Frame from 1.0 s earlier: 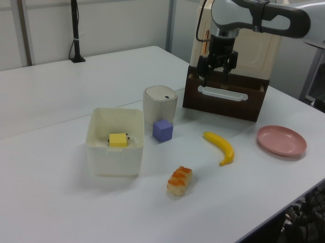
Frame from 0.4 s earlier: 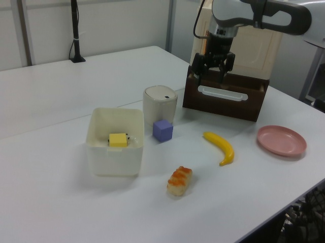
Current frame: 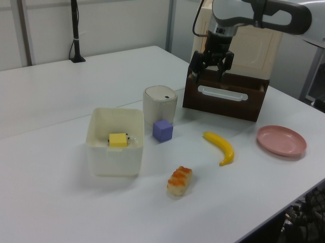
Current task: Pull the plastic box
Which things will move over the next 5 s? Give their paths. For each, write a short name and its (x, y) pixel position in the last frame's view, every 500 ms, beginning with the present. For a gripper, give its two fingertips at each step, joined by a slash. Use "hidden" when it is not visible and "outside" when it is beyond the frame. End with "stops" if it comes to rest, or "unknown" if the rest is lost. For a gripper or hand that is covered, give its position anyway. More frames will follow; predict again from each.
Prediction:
white plastic box: (115, 141) (115, 141) (115, 141) (115, 141) (115, 141) (115, 141) (115, 141) (115, 141) (122, 142) (137, 143) (142, 144)
yellow block: (118, 141) (118, 141) (118, 141) (118, 141) (118, 141) (118, 141) (118, 141) (118, 141) (122, 142) (135, 143) (140, 143)
gripper: (217, 81)/(196, 83) (215, 81)/(195, 83) (196, 76)/(185, 85) (163, 89)/(160, 102) (131, 103)/(128, 118) (126, 112)/(124, 127) (129, 121)/(128, 137) (134, 128)/(134, 144) (144, 128)/(144, 144) (158, 131)/(159, 147) (165, 130)/(166, 146)

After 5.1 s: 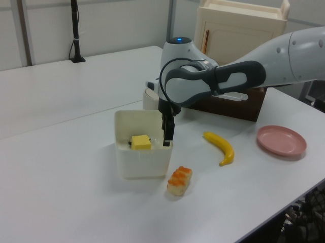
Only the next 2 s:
gripper: (165, 129)/(166, 145) (178, 109)/(165, 121) (220, 88)/(202, 95) (227, 82)/(206, 84) (225, 83)/(203, 83)

